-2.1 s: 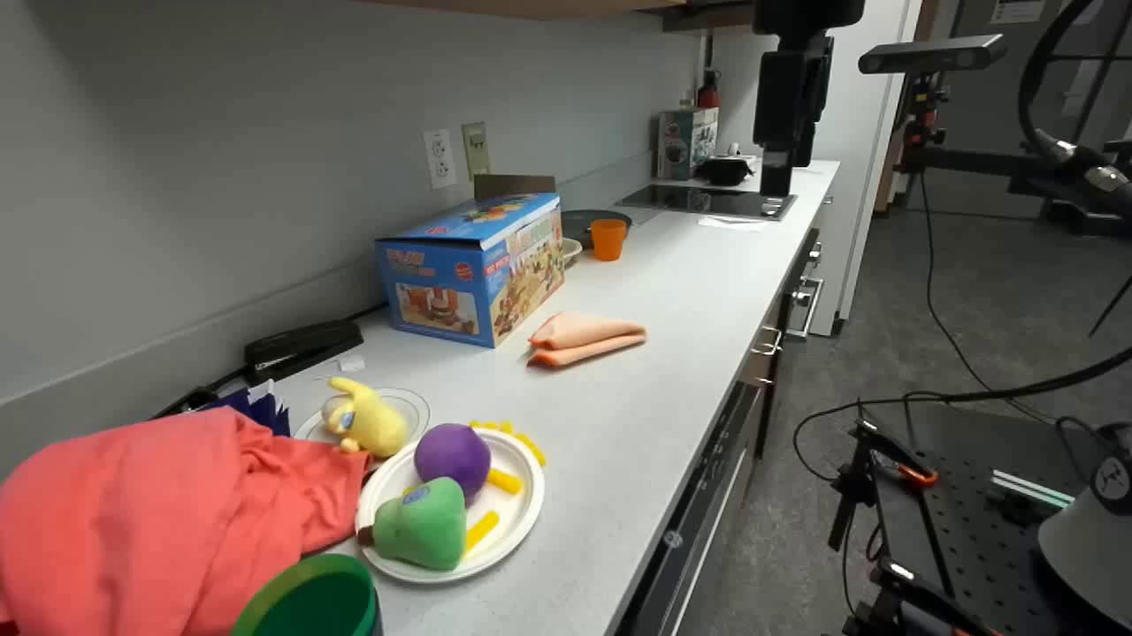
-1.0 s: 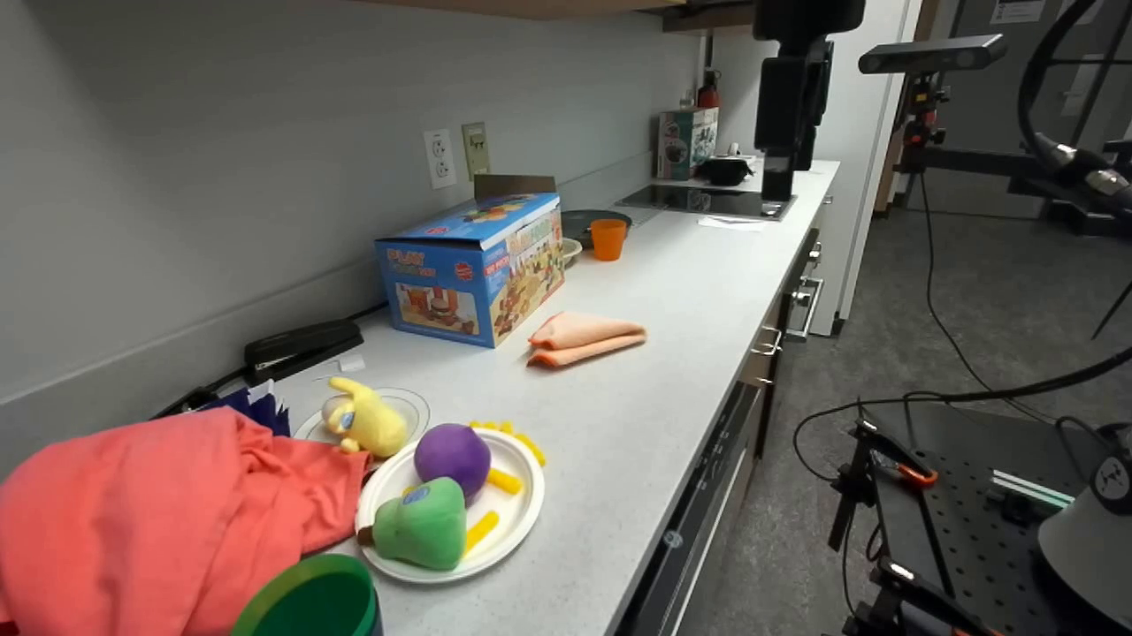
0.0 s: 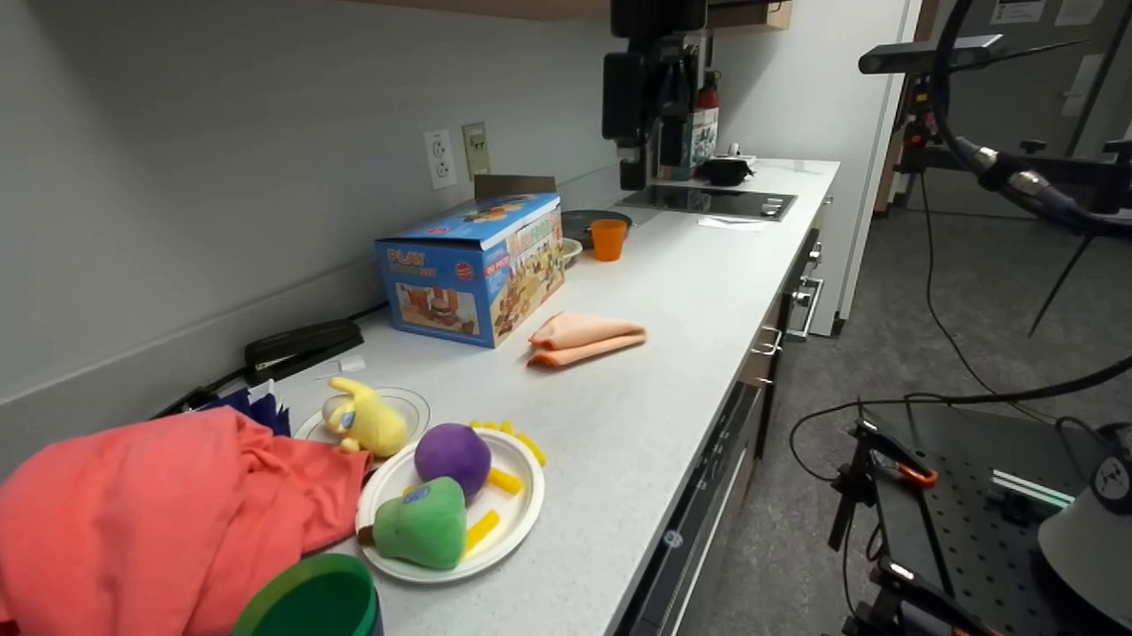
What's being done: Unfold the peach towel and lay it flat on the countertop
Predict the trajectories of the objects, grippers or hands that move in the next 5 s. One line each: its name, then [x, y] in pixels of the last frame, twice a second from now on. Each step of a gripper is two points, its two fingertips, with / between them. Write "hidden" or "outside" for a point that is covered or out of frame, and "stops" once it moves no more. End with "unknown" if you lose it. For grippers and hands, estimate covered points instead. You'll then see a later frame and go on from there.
gripper: [670, 162]/[636, 185] [652, 212]/[616, 238] [624, 231]/[587, 258] [622, 231]/[586, 259] [584, 246]/[548, 274] [575, 274]/[543, 305] [572, 281]/[541, 312] [566, 304]/[534, 335] [558, 321]/[535, 340] [556, 331]/[548, 338] [560, 324]/[532, 348]

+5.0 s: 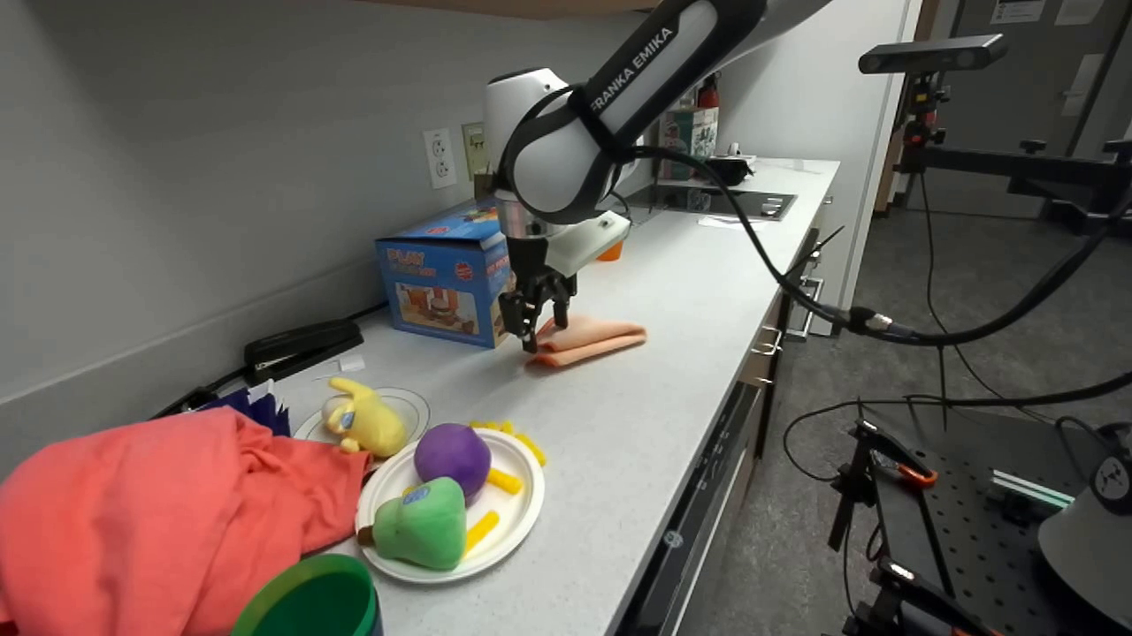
peach towel: [582, 337] [582, 337] [580, 341] [583, 333] [589, 320] [596, 315] stops
gripper: [560, 324]/[532, 348] [556, 330]/[536, 348] [547, 339]/[546, 340] [560, 295]/[559, 296] [599, 257]/[598, 258] [622, 244]/[607, 264] [618, 206]/[591, 248] [608, 229]/[581, 269] [596, 264]/[570, 298] [578, 285]/[556, 320] [570, 298]/[551, 333]

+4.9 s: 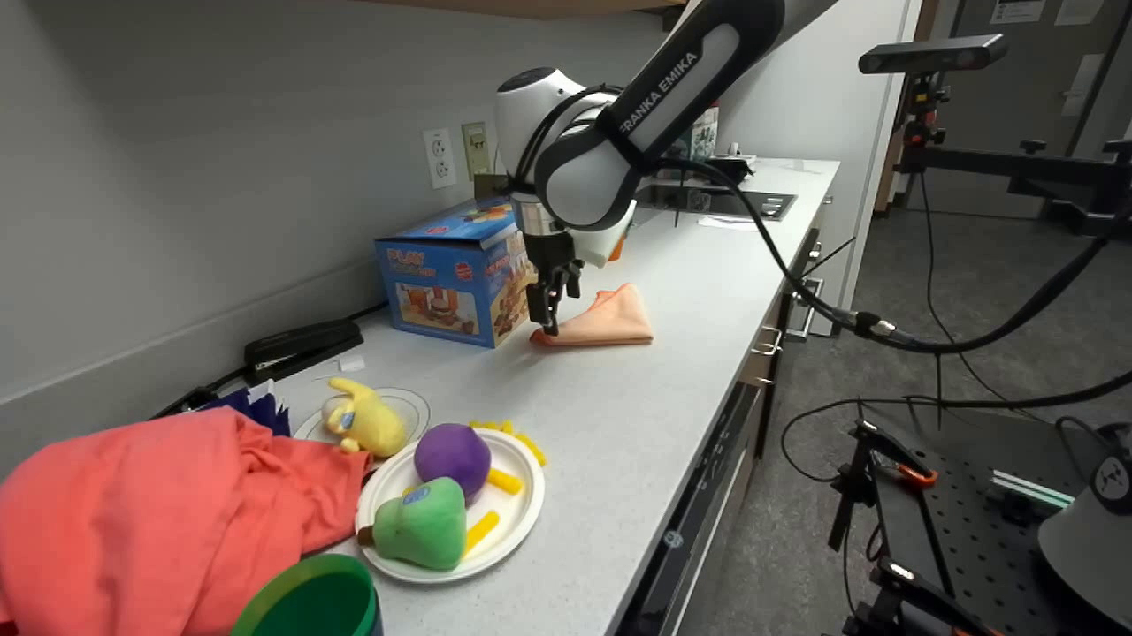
peach towel: [603, 320] [603, 320] [608, 318] [584, 333] [567, 345] [572, 339] [589, 331] [603, 331] [616, 335] stops
gripper: [572, 295]/[552, 330] [565, 307]/[550, 335] [559, 323]/[555, 330] [545, 344]/[544, 345] [519, 367]/[518, 367] [542, 310]/[541, 310] [598, 264]/[598, 264] [665, 282]/[664, 283] [696, 286]/[690, 297] [697, 271]/[677, 305] [687, 253]/[660, 292]

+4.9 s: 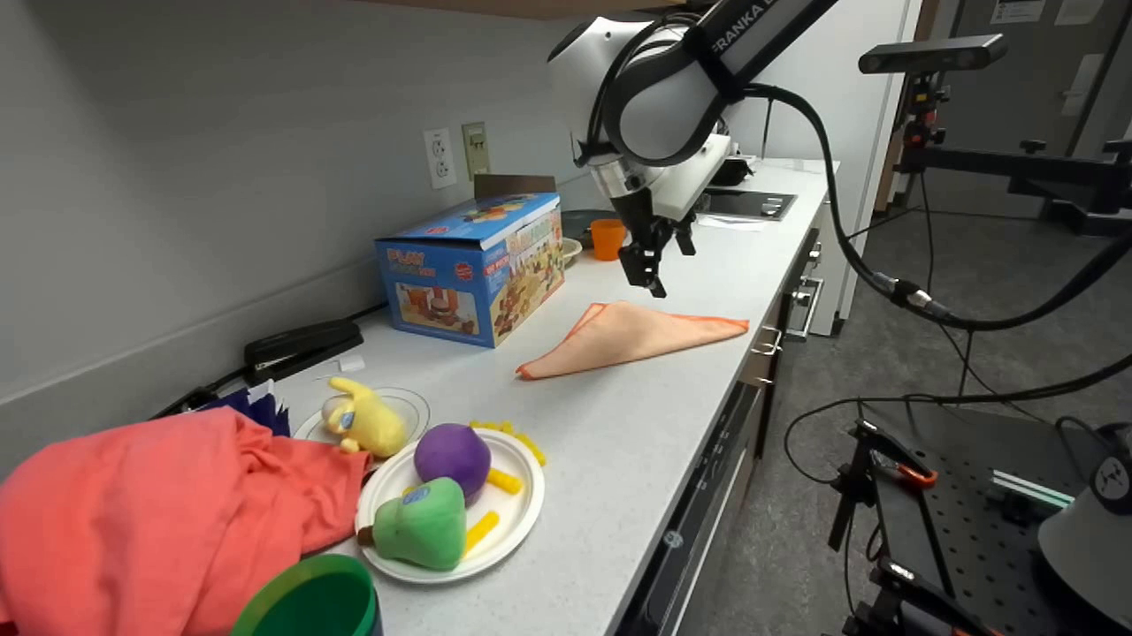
gripper: [687, 253]/[660, 292] [685, 254]/[658, 292] [654, 238]/[626, 266] [645, 258]/[620, 279] [643, 264]/[620, 283] [644, 265]/[620, 284] [640, 280]/[618, 300] [631, 292]/[613, 309] [626, 304]/[620, 309] [621, 304]/[621, 305] [620, 292]/[608, 303]

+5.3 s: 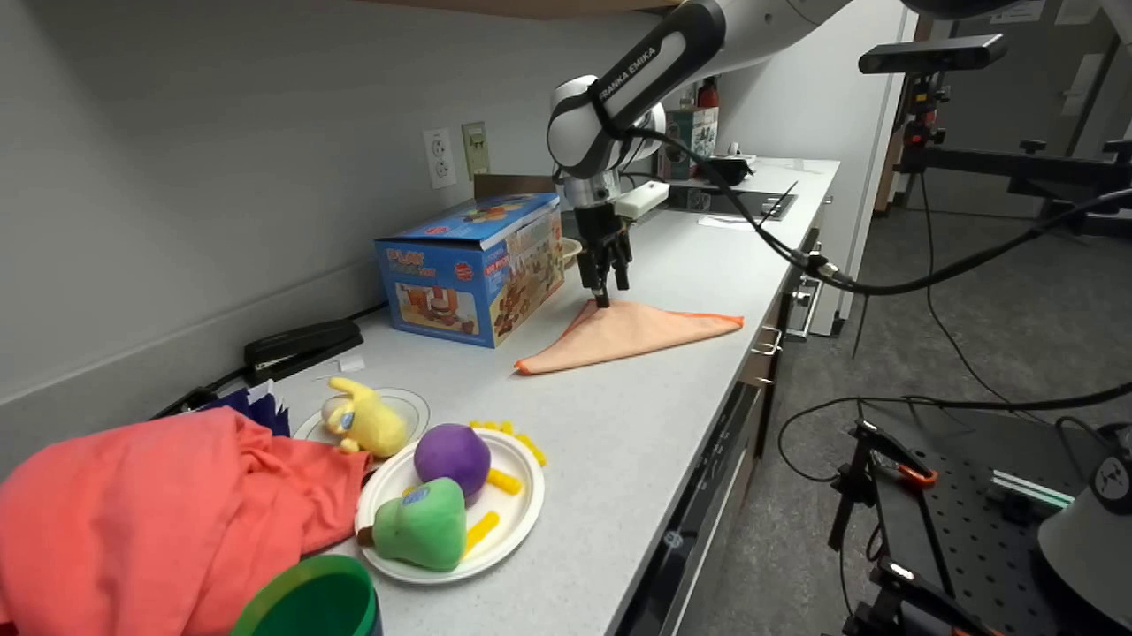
peach towel: [621, 332] [621, 332] [621, 329] [620, 328] [614, 325] [601, 319] stops
gripper: [624, 288]/[606, 305] [632, 294]/[616, 309] [630, 304]/[625, 308] [627, 305]/[626, 306] [615, 296]/[614, 297] [603, 284]/[602, 285] [603, 282]/[600, 287] [618, 282]/[607, 301] [621, 274]/[605, 294] [609, 271]/[592, 291] [597, 271]/[574, 289]

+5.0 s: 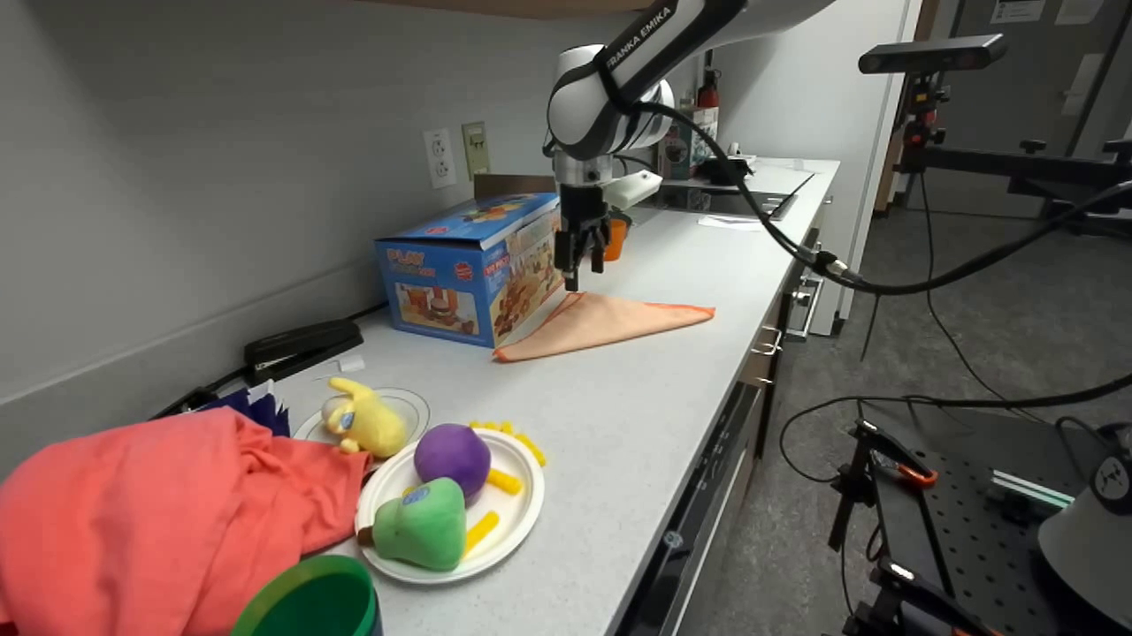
gripper: [597, 271]/[574, 289] [598, 272]/[568, 288] [616, 273]/[583, 289] [617, 274]/[582, 289] [612, 283]/[581, 295] [607, 283]/[583, 291] [595, 289]/[588, 292] [592, 290]/[591, 290] [601, 279]/[600, 279] [616, 271]/[605, 276] [619, 283]/[616, 284]

